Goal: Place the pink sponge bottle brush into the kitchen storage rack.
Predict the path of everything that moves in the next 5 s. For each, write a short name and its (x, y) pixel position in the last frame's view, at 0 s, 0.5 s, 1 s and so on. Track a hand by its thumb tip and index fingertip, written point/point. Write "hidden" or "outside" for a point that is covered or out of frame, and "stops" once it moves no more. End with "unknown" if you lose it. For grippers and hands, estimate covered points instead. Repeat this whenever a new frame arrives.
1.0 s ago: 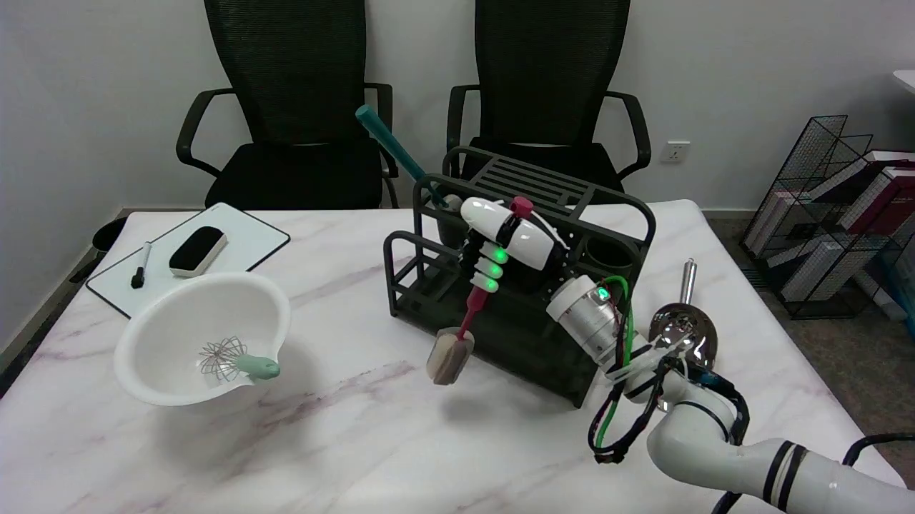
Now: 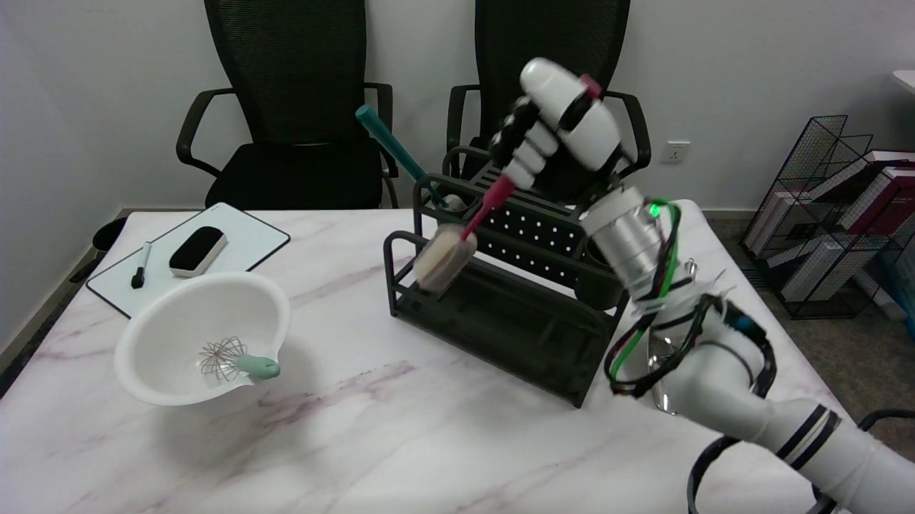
pink sponge bottle brush: (503, 188) (618, 60) (668, 49) (672, 78) (679, 108) (683, 132) (674, 154) (667, 167) (662, 177) (656, 188) (646, 202)
five-fingered robot hand: (530, 71)/(516, 113) outside outside outside (711, 7)/(693, 32) (700, 26)/(690, 65) (686, 53)/(679, 91) (678, 70)/(671, 106) (671, 83)/(665, 118) (663, 97)/(659, 130) (657, 102)/(642, 131)

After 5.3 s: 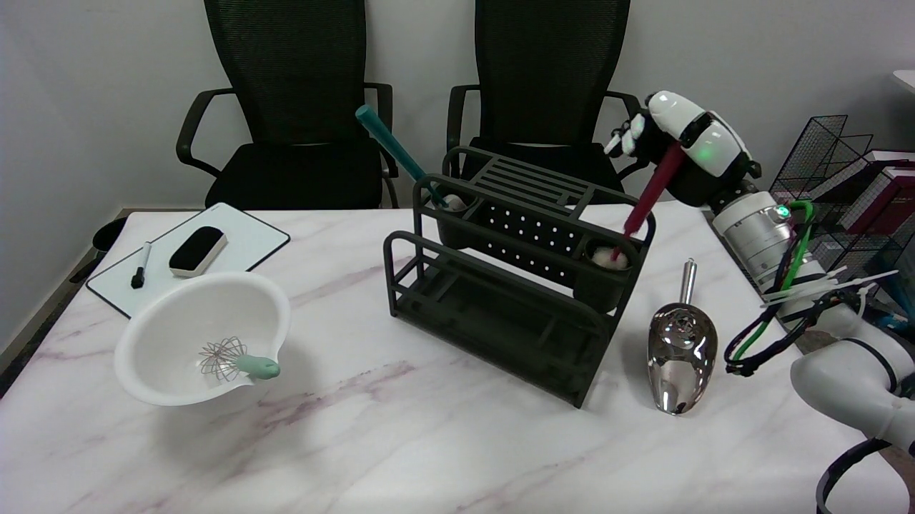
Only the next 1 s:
pink sponge bottle brush: (639, 211) (648, 226) (668, 230)
five-fingered robot hand: (653, 103)/(631, 130) (668, 127)/(638, 79) (733, 113)/(711, 57)

